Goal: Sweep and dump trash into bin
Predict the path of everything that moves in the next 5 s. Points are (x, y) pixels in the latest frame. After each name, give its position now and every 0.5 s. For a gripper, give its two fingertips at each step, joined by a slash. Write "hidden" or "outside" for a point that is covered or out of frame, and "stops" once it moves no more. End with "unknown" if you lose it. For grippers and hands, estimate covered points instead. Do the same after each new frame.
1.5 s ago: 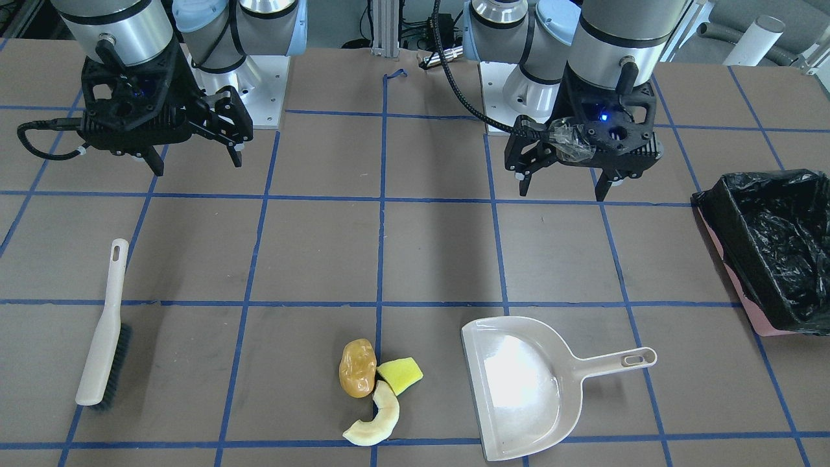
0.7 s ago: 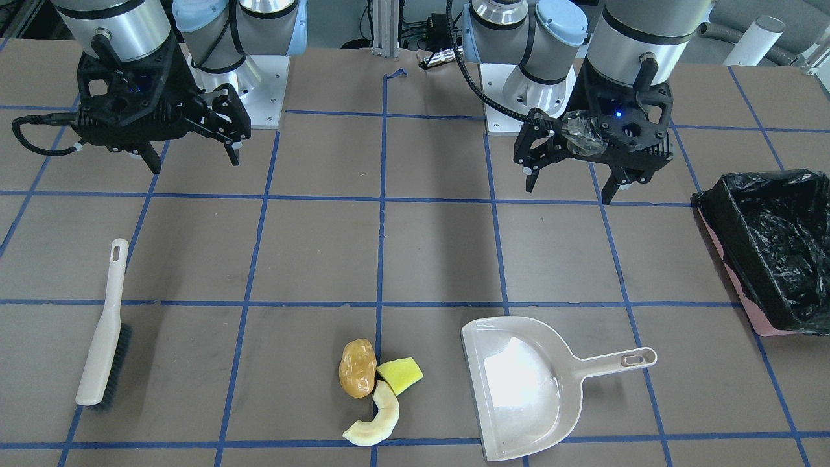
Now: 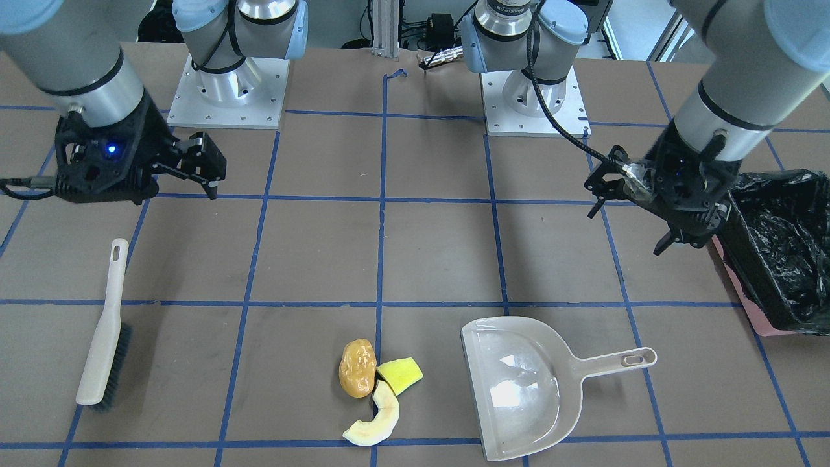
white hand brush: (104, 332) (104, 332) (104, 332) (104, 332) (104, 332) (104, 332) (104, 332) (103, 332) (97, 333) (111, 337) (128, 340)
robot's left gripper: (652, 253)/(593, 219) (657, 340)/(617, 292) (645, 369)/(621, 318) (638, 377)/(618, 326) (630, 379)/(612, 331) (626, 382)/(610, 337) (618, 378)/(606, 344) (608, 371)/(602, 353) stops
robot's right gripper: (209, 197)/(141, 201) (134, 255)/(74, 264) (129, 260)/(76, 269) (138, 259)/(87, 267) (143, 261)/(94, 265) (136, 264)/(105, 266) (131, 264)/(109, 266) (126, 265)/(111, 266) (120, 263)/(106, 264) (117, 262)/(102, 263) (147, 265)/(132, 265)

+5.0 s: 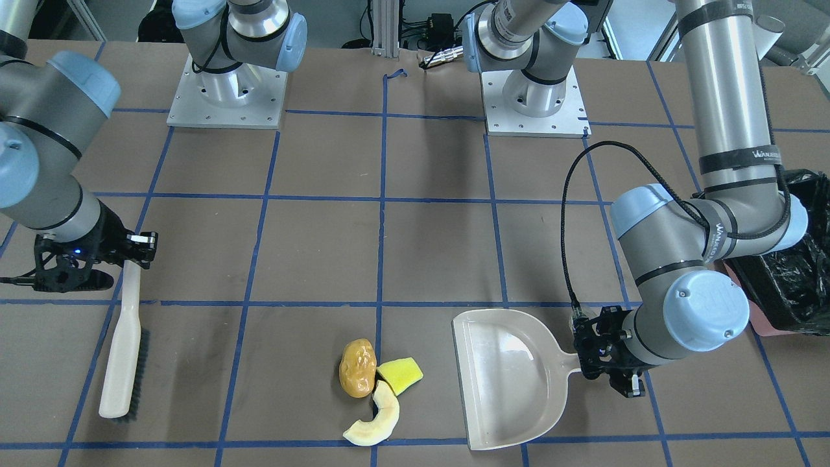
white hand brush: (126, 340) (195, 351) (265, 362) (308, 365) (326, 359) (343, 354) (369, 348) (397, 341) (428, 332) (456, 325) (460, 328)
brown potato: (357, 367) (357, 367) (357, 367) (360, 367) (367, 366) (373, 366) (396, 363) (426, 359) (466, 353) (511, 348) (512, 350)
yellow sponge piece: (399, 375) (399, 375) (399, 375) (402, 376) (407, 378) (412, 381) (427, 386) (446, 392) (467, 398) (488, 405) (498, 406)
pale curved melon slice: (376, 418) (376, 418) (376, 418) (377, 418) (377, 418) (378, 418) (389, 419) (403, 421) (415, 421) (424, 419) (424, 419)
robot's right gripper: (146, 265)/(130, 265) (223, 276)/(207, 276) (296, 289)/(281, 287) (333, 285)/(319, 283) (347, 284)/(333, 281) (363, 281)/(350, 279) (383, 279)/(369, 277) (402, 273)/(389, 271) (426, 260)/(413, 261) (452, 257)/(439, 257) (480, 252)/(467, 253)

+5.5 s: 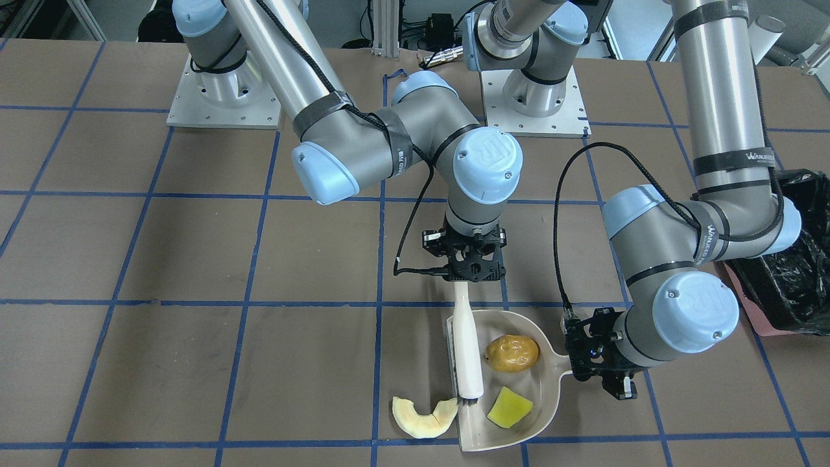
white hand brush: (464, 332) (386, 370) (340, 395) (356, 397) (371, 398) (391, 395) (422, 378) (450, 363) (436, 355) (313, 353) (190, 351)
yellow sponge piece: (510, 407) (509, 407) (508, 406) (508, 406) (508, 406) (511, 406) (519, 404) (524, 402) (526, 398) (534, 396) (543, 394)
pale curved melon slice: (424, 419) (424, 419) (424, 419) (425, 419) (425, 419) (433, 418) (460, 414) (483, 410) (496, 408) (502, 406) (508, 404)
robot's right gripper: (464, 257)/(450, 258) (397, 276)/(382, 275) (344, 309)/(329, 309) (345, 325)/(331, 325) (369, 319)/(354, 320) (391, 310)/(377, 310) (422, 295)/(409, 296) (457, 284)/(444, 284) (462, 280)/(448, 280) (367, 285)/(352, 282) (226, 280)/(211, 278)

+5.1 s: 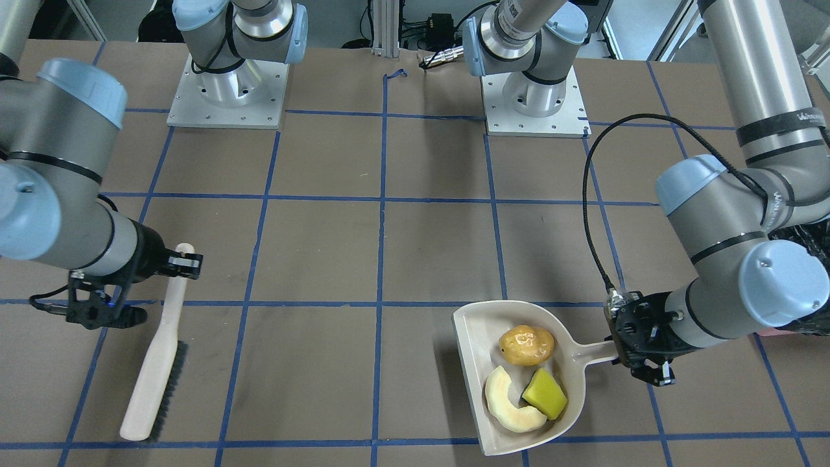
white hand brush: (160, 350) (136, 346) (112, 343) (88, 339) (93, 337) stops
white dustpan: (533, 372) (614, 332) (695, 291) (776, 251) (805, 225) (825, 211) (823, 223) (822, 233) (819, 227) (818, 226) (819, 234)
brown potato: (527, 345) (608, 307) (689, 269) (770, 231) hidden hidden hidden hidden hidden (767, 206) (774, 216)
yellow sponge piece: (545, 393) (627, 353) (709, 312) (791, 272) hidden hidden hidden hidden hidden hidden hidden
pale curved melon slice: (510, 403) (594, 362) (679, 320) (764, 278) hidden hidden hidden hidden hidden (806, 229) (773, 234)
robot's left gripper: (614, 362)/(607, 343) (679, 343)/(671, 324) (761, 309)/(752, 291) outside outside outside outside outside outside outside outside
robot's right gripper: (197, 274)/(181, 272) (127, 268)/(112, 269) (110, 269)/(96, 270) (111, 270)/(96, 271) (116, 271)/(95, 271) (121, 270)/(80, 271) (111, 264)/(62, 263) (84, 236)/(25, 233) (86, 197)/(20, 191) (166, 156)/(95, 150) (216, 132)/(142, 132)

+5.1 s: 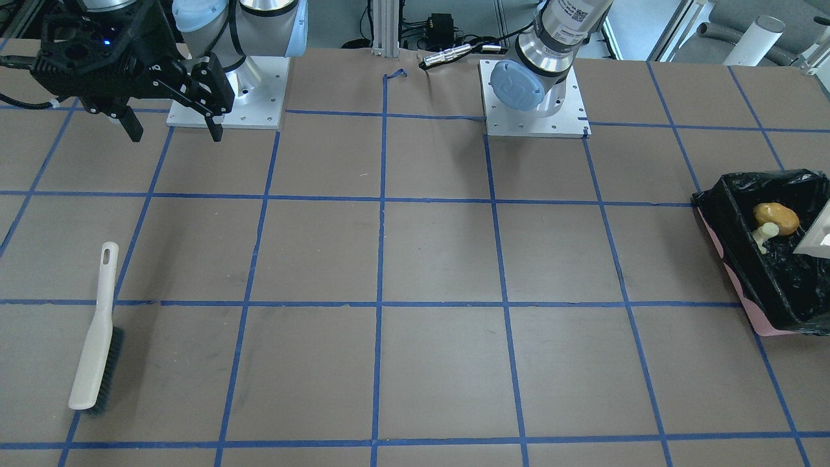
white dustpan: (820, 236) hidden hidden hidden hidden hidden (787, 164) (729, 195) (671, 256) (615, 318) (576, 352)
yellow sponge piece: hidden hidden hidden (795, 231) (797, 238) (799, 245) (800, 250) (800, 250) hidden hidden hidden
robot's left gripper: outside outside outside outside outside outside outside outside/(827, 210) (754, 278)/(746, 262) (703, 340)/(696, 321) (659, 388)/(655, 368)

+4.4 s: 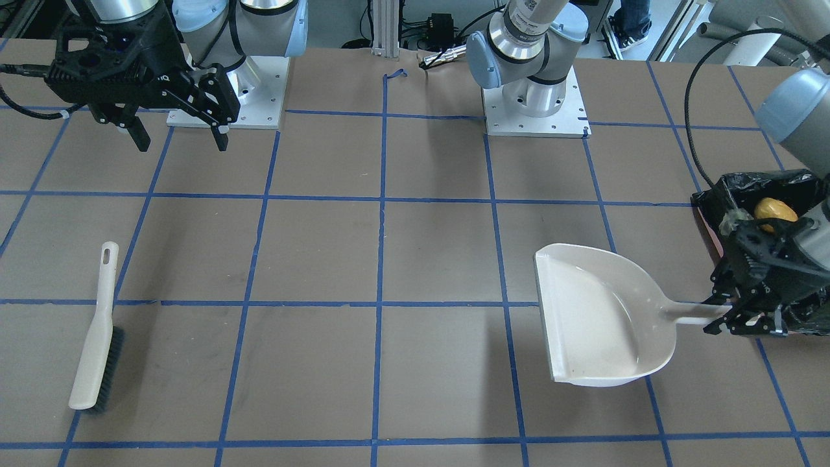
white dustpan: (620, 314) (581, 347) (544, 379) stops
robot's left gripper: (706, 332)/(700, 314) (667, 385)/(662, 365) (624, 396)/(622, 376) (621, 396)/(619, 376) (617, 391)/(616, 372) (620, 391)/(618, 368) (625, 397)/(615, 343) (601, 348)/(576, 292) (585, 256)/(544, 205) (585, 192)/(528, 157) (598, 154)/(533, 136)

